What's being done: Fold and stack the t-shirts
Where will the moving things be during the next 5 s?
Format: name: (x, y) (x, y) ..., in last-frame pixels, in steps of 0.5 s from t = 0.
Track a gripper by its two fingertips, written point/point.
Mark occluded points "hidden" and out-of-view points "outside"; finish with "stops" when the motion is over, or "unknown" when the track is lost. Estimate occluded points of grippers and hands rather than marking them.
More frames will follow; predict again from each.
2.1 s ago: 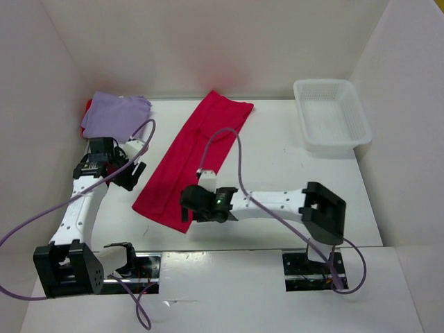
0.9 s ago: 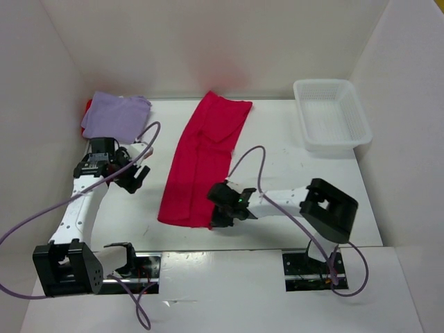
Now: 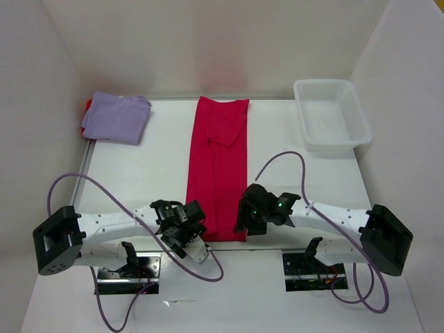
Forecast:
red t-shirt: (218, 169) (218, 169) (218, 169) (218, 167) (218, 153) (218, 146) stops
left gripper: (203, 234)/(183, 256) (203, 234)/(186, 253) (197, 238)/(189, 247) (193, 233)/(189, 236) (183, 180)/(179, 184) (185, 157)/(182, 161) (189, 151)/(184, 155) (193, 147)/(184, 153) (191, 140)/(176, 153) (180, 143)/(164, 163) (180, 144)/(166, 166)
right gripper: (235, 231)/(250, 235) (237, 230)/(252, 235) (239, 233)/(252, 239) (240, 231)/(243, 234) (239, 186)/(242, 188) (240, 164)/(244, 166) (236, 159)/(239, 162) (225, 157)/(229, 160) (223, 158)/(231, 160) (198, 170)/(214, 186) (185, 178)/(202, 200)

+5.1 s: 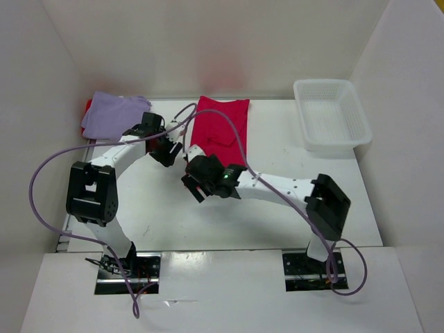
red t-shirt: (219, 144) (219, 144) (219, 144) (219, 143) (219, 143) (219, 144) (221, 149) (223, 178) (223, 176) (222, 173) (222, 167)
left gripper: (181, 144)/(167, 166) (185, 150)/(174, 173) (193, 169)/(176, 188) (199, 188)/(176, 198) (206, 190)/(183, 196) (189, 189)/(184, 192) (187, 193)/(183, 196) (175, 206)/(169, 208) (192, 171)/(187, 174) (206, 141)/(203, 143) (210, 136)/(206, 137)
right gripper: (183, 179)/(201, 202) (232, 157)/(233, 182) (236, 183)/(248, 189) (239, 182)/(251, 188) (244, 175)/(253, 184) (245, 183)/(248, 185) (246, 187)/(249, 190) (244, 214)/(248, 216) (248, 191)/(252, 193) (252, 169)/(255, 173) (254, 159)/(258, 165)

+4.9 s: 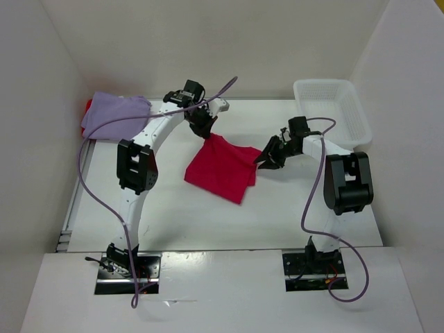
red t-shirt: (222, 168) (223, 165) (223, 164) (223, 164) (223, 164) (223, 164) (221, 166) (217, 173) (214, 177) (209, 171) (202, 162)
left gripper: (209, 137)/(205, 138) (218, 129)/(211, 133) (221, 114)/(212, 133) (212, 122)/(204, 144) (197, 134)/(193, 160) (195, 142)/(193, 168) (193, 151)/(192, 171) (191, 166)/(190, 175) (189, 174)/(188, 179) (187, 164)/(187, 177) (186, 145)/(187, 170)
right gripper: (255, 162)/(259, 168) (248, 140)/(252, 143) (241, 157)/(245, 159) (252, 144)/(256, 147) (262, 159)/(268, 164) (254, 173)/(260, 178) (247, 178)/(251, 182) (235, 189)/(241, 194) (235, 191)/(246, 199) (233, 179)/(245, 188) (224, 163)/(234, 169)

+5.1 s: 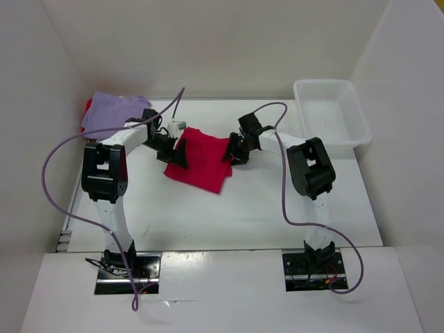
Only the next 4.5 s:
red t-shirt: (201, 160) (202, 160) (204, 161) (200, 154) (189, 140) (165, 120) (137, 106) (122, 109) (120, 112) (120, 112)
left gripper: (185, 141)/(187, 169) (186, 133)/(189, 161) (190, 132)/(193, 158) (187, 132)/(188, 149) (176, 130)/(174, 135) (158, 107)/(155, 111) (127, 95)/(123, 99) (114, 95)/(108, 106) (116, 97)/(110, 120) (118, 101)/(111, 132)
right gripper: (223, 160)/(232, 165) (231, 154)/(242, 161) (244, 147)/(256, 154) (257, 141)/(270, 149) (270, 136)/(282, 145) (274, 137)/(287, 147) (276, 139)/(289, 148) (275, 140)/(288, 149) (277, 143)/(290, 152) (281, 148)/(297, 155)

